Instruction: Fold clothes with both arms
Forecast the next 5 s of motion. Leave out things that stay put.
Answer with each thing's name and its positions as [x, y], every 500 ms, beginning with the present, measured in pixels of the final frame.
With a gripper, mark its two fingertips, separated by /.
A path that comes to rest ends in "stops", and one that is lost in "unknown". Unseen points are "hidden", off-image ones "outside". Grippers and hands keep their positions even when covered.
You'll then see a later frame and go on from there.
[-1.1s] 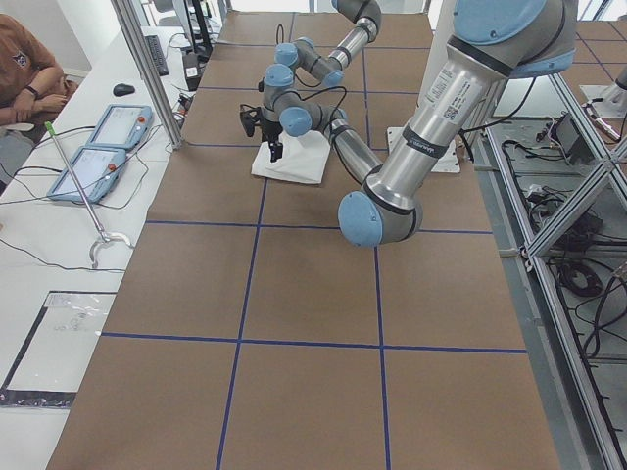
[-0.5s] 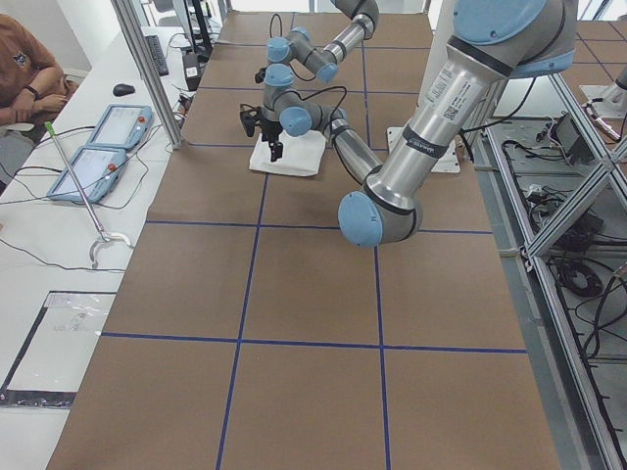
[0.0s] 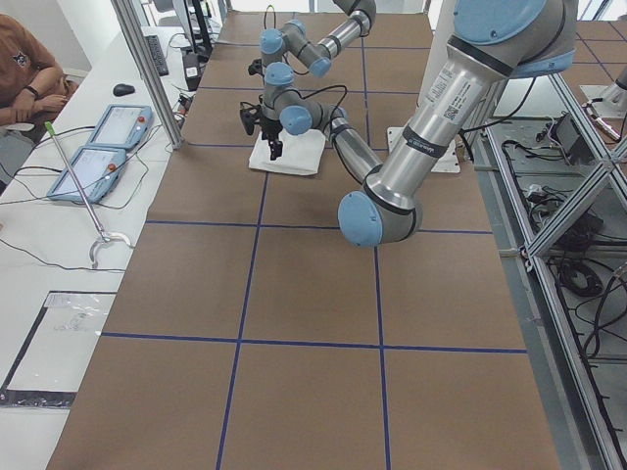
robot's left gripper: [271, 160]/[264, 141] [248, 170]/[246, 149] [218, 213]/[226, 189] [216, 277]/[232, 250] [244, 303]/[257, 272] [247, 329]/[259, 297] [255, 337]/[263, 303] [264, 340]/[273, 307] [267, 337]/[276, 304] stops
robot's right gripper: [266, 109]/[277, 101] [249, 68]/[258, 57] [268, 19]/[270, 9] [299, 3]/outside [314, 4]/outside [315, 4]/outside stops

